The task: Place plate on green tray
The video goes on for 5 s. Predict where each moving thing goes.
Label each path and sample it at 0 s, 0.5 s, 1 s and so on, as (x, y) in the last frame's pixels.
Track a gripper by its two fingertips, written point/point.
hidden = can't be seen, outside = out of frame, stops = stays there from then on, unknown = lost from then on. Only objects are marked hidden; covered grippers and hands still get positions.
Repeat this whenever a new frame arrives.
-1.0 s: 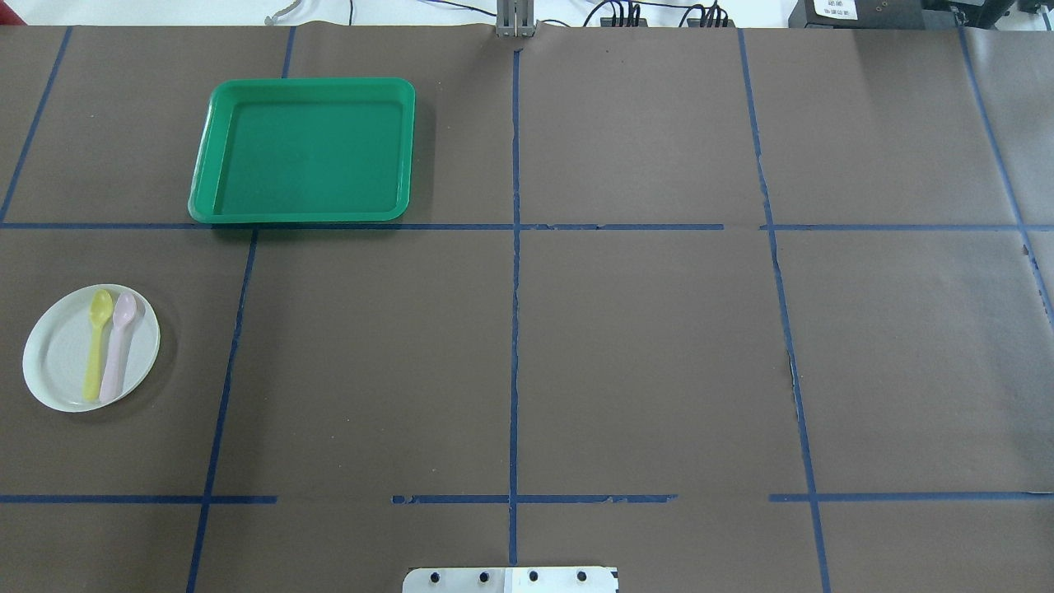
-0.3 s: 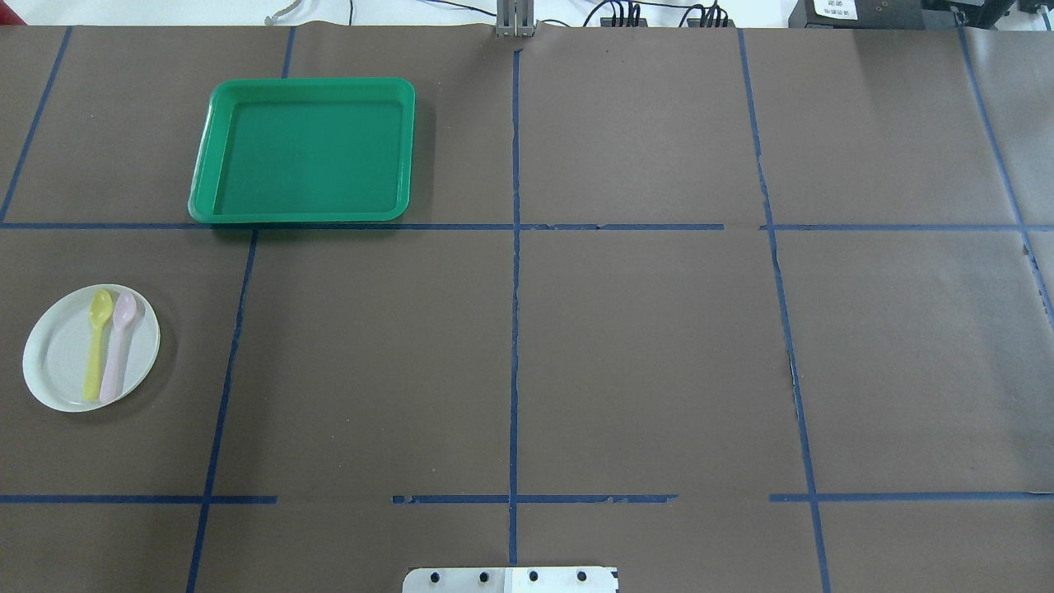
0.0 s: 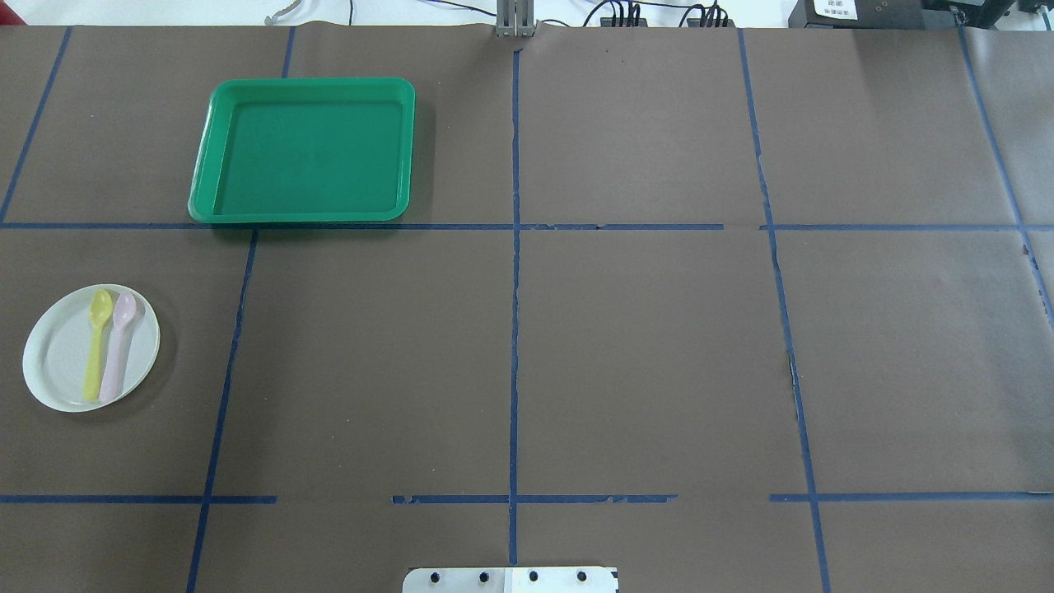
white plate: (91, 348) (91, 348) (91, 348) (91, 348) (96, 348) (119, 346) (166, 273) (269, 154) (295, 141) (302, 146) (303, 148)
yellow spoon: (97, 343) (97, 343) (97, 343) (97, 343) (103, 343) (124, 343) (168, 272) (271, 151) (299, 137) (305, 142) (306, 143)
pink spoon: (117, 344) (117, 344) (117, 344) (117, 344) (122, 344) (147, 346) (194, 272) (294, 151) (320, 137) stops
robot gripper: outside outside (49, 339)/(26, 346) (53, 341)/(33, 346) (48, 341)/(42, 345) (65, 337)/(62, 340) (109, 264)/(105, 269) (213, 147)/(210, 151) (242, 134)/(238, 137) (252, 135)/(235, 140) (243, 125)/(190, 136)

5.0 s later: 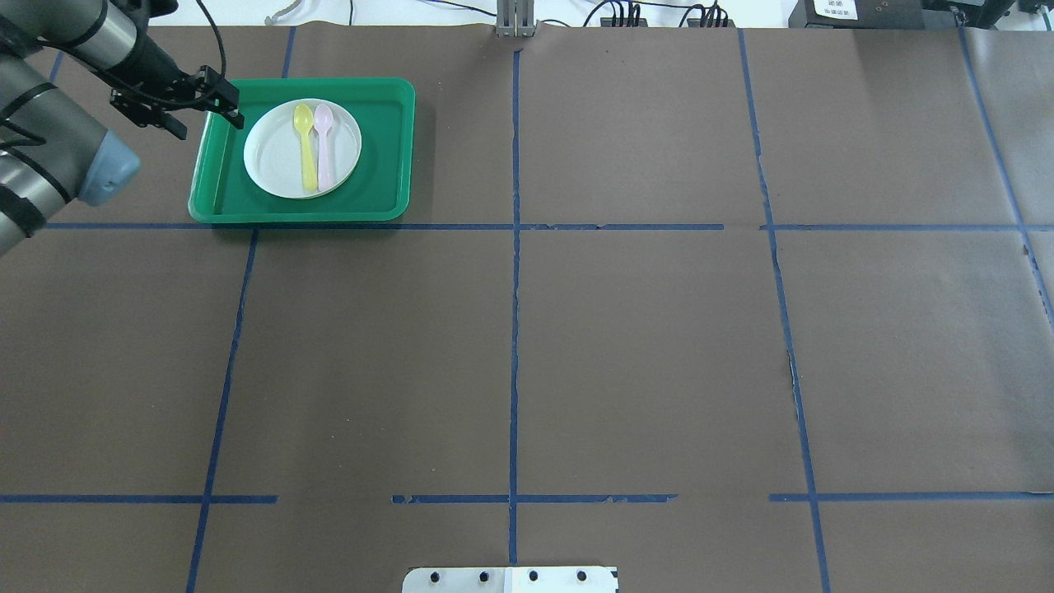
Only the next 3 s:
robot gripper: (242, 124)/(184, 135) (99, 157)/(26, 161) (35, 170)/(0, 171) outside outside outside outside

